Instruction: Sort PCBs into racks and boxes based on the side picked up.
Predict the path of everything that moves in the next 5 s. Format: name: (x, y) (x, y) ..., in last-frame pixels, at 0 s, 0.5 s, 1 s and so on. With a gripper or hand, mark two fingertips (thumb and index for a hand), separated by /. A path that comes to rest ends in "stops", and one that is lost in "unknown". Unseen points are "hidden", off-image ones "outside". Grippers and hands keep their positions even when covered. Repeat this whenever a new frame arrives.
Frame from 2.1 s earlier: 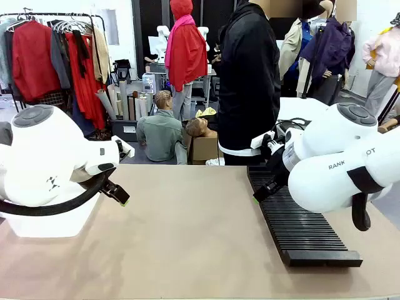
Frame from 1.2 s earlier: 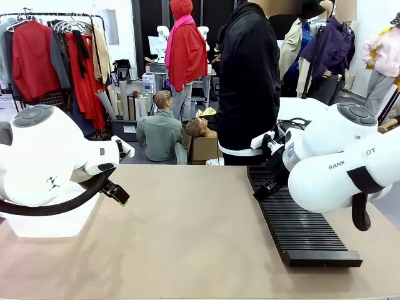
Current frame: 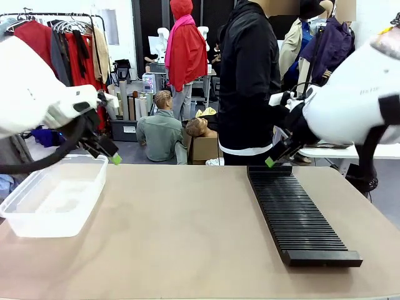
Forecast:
black tray with handles: (314, 131) (313, 130) (304, 128) (289, 131) (254, 139) (220, 148) (207, 152) (201, 153) (198, 153) stops
green circuit board: hidden hidden hidden (275, 134) (238, 141) (200, 149) (186, 152) (181, 154) (181, 148) (180, 148) (192, 141)
green circuit board: hidden hidden (294, 124) (289, 127) (265, 137) (237, 148) (225, 152) (219, 152) (215, 152) stops
hand on the left: outside (325, 137)/(328, 142) (311, 135)/(310, 140) (270, 134)/(268, 138) (214, 136)/(211, 141) (179, 137)/(172, 141) (185, 139)/(166, 142) (194, 150)/(166, 153) (182, 144)/(172, 147) (180, 141)/(175, 143) (191, 134)/(185, 136)
hand on the right: outside outside (290, 112)/(288, 117) (299, 117)/(294, 121) (288, 128)/(285, 134) (265, 142)/(266, 149) (253, 147)/(258, 152) (247, 145)/(252, 150) (243, 146)/(248, 152) (242, 146)/(248, 152) (240, 148)/(245, 153)
robot's left gripper: (120, 164)/(100, 157) (97, 145)/(85, 147) (61, 110)/(55, 123) (43, 102)/(42, 119) (40, 105)/(39, 121) stops
robot's right gripper: (288, 155)/(268, 163) (307, 145)/(290, 142) (330, 135)/(323, 120) (350, 131)/(355, 108) (362, 130)/(370, 107) (358, 131)/(366, 108) stops

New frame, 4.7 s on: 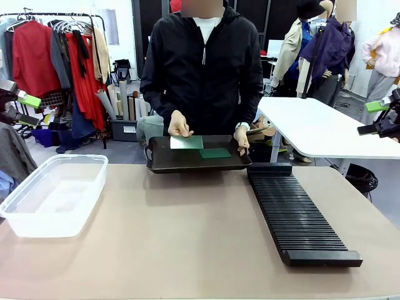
green circuit board: (186, 142) (196, 141) (196, 138) (197, 137) (197, 139) (198, 140) (198, 142) (201, 144) (201, 145) stops
hand on the left: (186, 136)/(180, 137) (195, 133)/(189, 136) (195, 130)/(188, 132) (195, 129)/(188, 132) (196, 131)/(189, 133) (196, 133)/(190, 135) (197, 134)/(191, 136) (199, 136)/(193, 138) (200, 138)/(193, 140) stops
robot's right gripper: (359, 131)/(366, 108) (359, 131)/(366, 108) (359, 131)/(366, 108) (353, 134)/(360, 111) (326, 139)/(331, 116) (294, 150)/(298, 127) (272, 151)/(274, 129) (250, 150)/(251, 130) (231, 151)/(232, 132) (217, 152)/(218, 133) (210, 150)/(211, 132)

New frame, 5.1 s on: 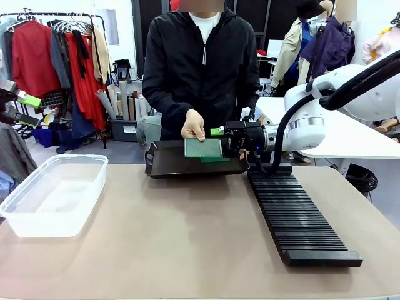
green circuit board: (203, 148) (203, 146) (203, 145) (204, 145) (205, 144) (206, 142) (208, 141) (220, 140) (245, 141) (271, 141) (282, 151)
hand on the left: (202, 140)/(194, 141) (201, 138)/(194, 140) (201, 137)/(194, 139) (202, 137)/(194, 139) (195, 140)/(187, 141) (177, 146)/(170, 148) (159, 153)/(152, 155) (149, 156)/(142, 159) (148, 153)/(142, 157) (148, 151)/(143, 156) (147, 148)/(142, 154)
robot's right gripper: (210, 150)/(211, 132) (208, 147)/(208, 137) (208, 144)/(208, 143) (208, 144)/(208, 143) (208, 144)/(208, 143) (208, 144)/(208, 143) (208, 144)/(208, 143) (223, 132)/(223, 131) (253, 136)/(253, 135) (277, 138)/(278, 137) (292, 149)/(292, 149)

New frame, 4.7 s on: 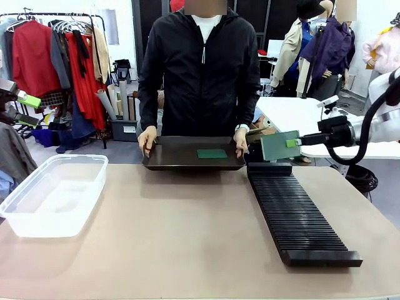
green circuit board: (281, 146) (283, 154) (286, 163) (283, 168) (278, 173) (276, 177) stops
robot's right gripper: (286, 144)/(286, 144) (292, 154)/(293, 155) (292, 163)/(292, 163) (287, 168)/(287, 168) (282, 173)/(282, 174) (281, 177)/(281, 177) stops

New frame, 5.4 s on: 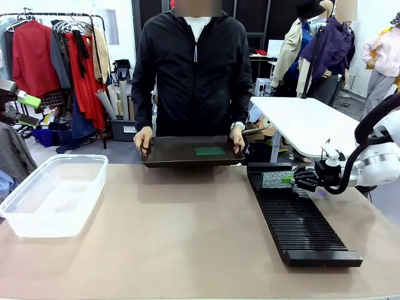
green circuit board: (209, 151) (209, 151) (209, 151) (209, 151) (209, 151) (209, 151) (209, 151) (209, 151) (209, 149) (208, 146) (207, 143)
hand on the right: (236, 144)/(242, 149) (236, 144)/(242, 149) (236, 144)/(242, 149) (236, 144)/(242, 149) (236, 144)/(242, 149) (236, 144)/(242, 149) (236, 144)/(242, 150) (236, 144)/(241, 149) (232, 142)/(237, 147) (225, 139)/(230, 145) (219, 135)/(222, 142)
robot's right gripper: (282, 180)/(282, 180) (282, 179)/(282, 180) (282, 179)/(283, 180) (285, 180)/(285, 180) (285, 177)/(288, 183) (286, 171)/(293, 183) (287, 170)/(294, 181) (287, 171)/(294, 181) (287, 171)/(294, 181) (287, 171)/(294, 181) (292, 155)/(300, 163)

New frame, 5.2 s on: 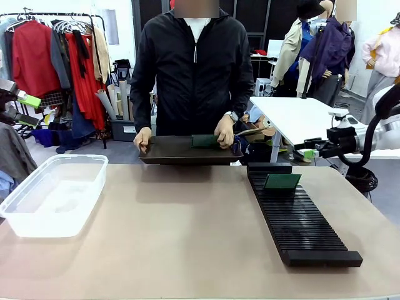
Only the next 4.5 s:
green circuit board: (207, 141) (207, 139) (208, 137) (208, 139) (206, 130) (203, 130) (199, 140) stops
hand on the right: (216, 134)/(219, 141) (211, 134)/(211, 140) (209, 133)/(215, 137) (208, 133)/(213, 137) (204, 124)/(210, 127) (200, 124)/(207, 126) (197, 133)/(204, 135) stops
robot's right gripper: (295, 149)/(304, 154) (299, 145)/(311, 141) (298, 132)/(306, 119) (295, 134)/(301, 119) (296, 136)/(301, 120) (296, 136)/(301, 120) (296, 136)/(301, 120) (291, 138)/(296, 123) (273, 148)/(277, 134) (257, 149)/(261, 135)

